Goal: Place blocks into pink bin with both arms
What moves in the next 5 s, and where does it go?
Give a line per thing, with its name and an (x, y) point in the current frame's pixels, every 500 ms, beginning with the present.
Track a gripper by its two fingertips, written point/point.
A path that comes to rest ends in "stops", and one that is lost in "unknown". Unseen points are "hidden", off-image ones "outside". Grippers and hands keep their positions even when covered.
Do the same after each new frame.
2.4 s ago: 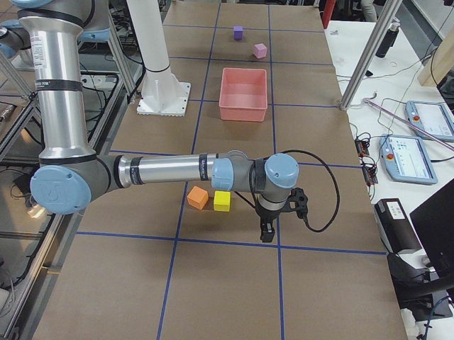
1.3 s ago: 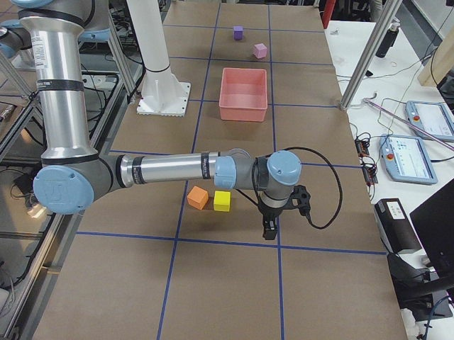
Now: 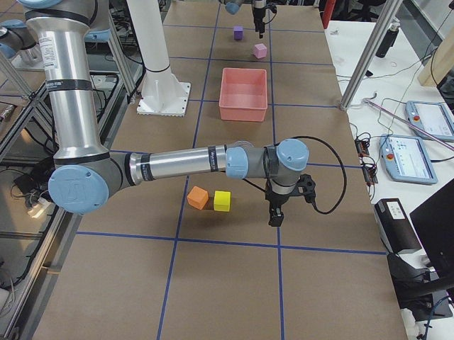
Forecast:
pink cube: (260, 50) (260, 50) (260, 50) (259, 50) (257, 51) (250, 65) (243, 79) (244, 83) (246, 85) stops
robot's left gripper: (256, 33)/(259, 39) (259, 41)/(264, 47) (259, 46)/(263, 52) (258, 49)/(261, 55) (257, 47)/(259, 51) (257, 45)/(259, 48) (246, 63)/(248, 67) (241, 59)/(242, 65) (253, 32)/(250, 38) (259, 20)/(254, 26) (259, 20)/(254, 26)
robot's right gripper: (268, 200)/(271, 223) (268, 200)/(271, 223) (268, 200)/(271, 223) (268, 200)/(271, 223) (269, 196)/(274, 218) (271, 182)/(274, 203) (265, 166)/(266, 186) (249, 172)/(249, 191) (235, 183)/(234, 203) (231, 185)/(229, 203) (222, 191)/(221, 209)

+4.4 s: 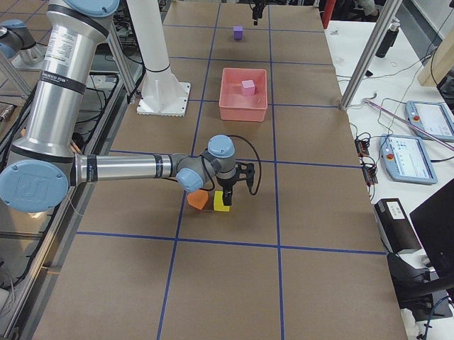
yellow cube: (222, 201) (222, 201) (231, 189) (244, 171) (257, 133) (254, 111) (242, 99) (241, 99) (243, 103) (244, 106) hidden
robot's left gripper: (259, 20)/(254, 26) (259, 20)/(254, 26) (258, 20)/(254, 26) (258, 20)/(254, 26) (257, 18)/(251, 24) (260, 11)/(254, 17) (258, 11)/(253, 17) (252, 10)/(247, 17) (243, 9)/(242, 16) (240, 14)/(241, 19) (237, 20)/(237, 26)
robot's right gripper: (231, 184)/(229, 203) (223, 190)/(222, 208) (221, 194)/(221, 208) (238, 171)/(238, 183) (260, 128)/(259, 139) (251, 93)/(249, 102) (240, 88)/(238, 97) (248, 87)/(246, 99) (266, 92)/(266, 106) (274, 110)/(278, 125) (273, 123)/(277, 139)

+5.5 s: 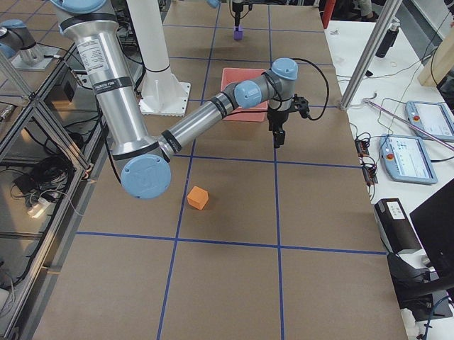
purple cube: (238, 33) (238, 34) (239, 35) (239, 42) (237, 64) (235, 86) (232, 99) (231, 103) stops
robot's left gripper: (237, 26)/(236, 32) (238, 28)/(237, 34) (240, 32)/(239, 36) (245, 31)/(244, 35) (247, 44)/(248, 48) (242, 60)/(244, 65) (241, 56)/(243, 62) stops
robot's right gripper: (271, 131)/(276, 147) (270, 133)/(275, 149) (265, 144)/(270, 160) (254, 166)/(260, 183) (240, 178)/(243, 197) (225, 180)/(224, 201) (214, 180)/(209, 199) (207, 186)/(200, 205) (209, 186)/(200, 203) (205, 188)/(196, 205) (201, 191)/(192, 207)

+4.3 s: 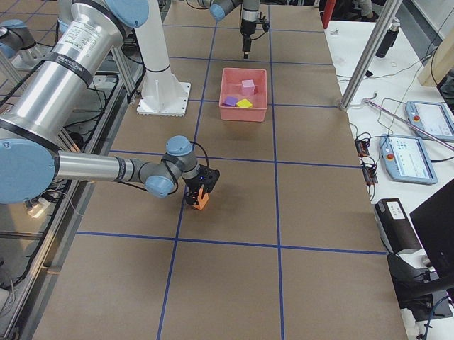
orange cube: (198, 198) (198, 198) (206, 188) (217, 172) (229, 157) (237, 135) (244, 112) (251, 89) (253, 91) stops
robot's left gripper: (243, 53)/(245, 59) (243, 53)/(245, 60) (244, 53)/(245, 60) (250, 45)/(250, 51) (261, 23)/(257, 29) (267, 6)/(260, 12) (266, 1)/(260, 7) outside/(260, 6) (265, 0)/(260, 6) outside/(256, 2) outside
robot's right gripper: (207, 187)/(198, 204) (202, 190)/(193, 207) (201, 191)/(195, 204) (210, 178)/(205, 189) (233, 152)/(228, 163) (255, 110)/(251, 120) (256, 79)/(252, 89) (251, 70)/(246, 82) (255, 74)/(250, 87) (273, 105)/(273, 119) (288, 144)/(294, 162)

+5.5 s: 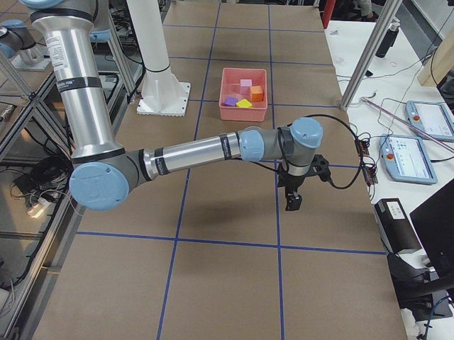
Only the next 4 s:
robot's right gripper: (280, 187)/(288, 208) (257, 217)/(261, 243) (248, 222)/(250, 248) (249, 221)/(251, 246) stops

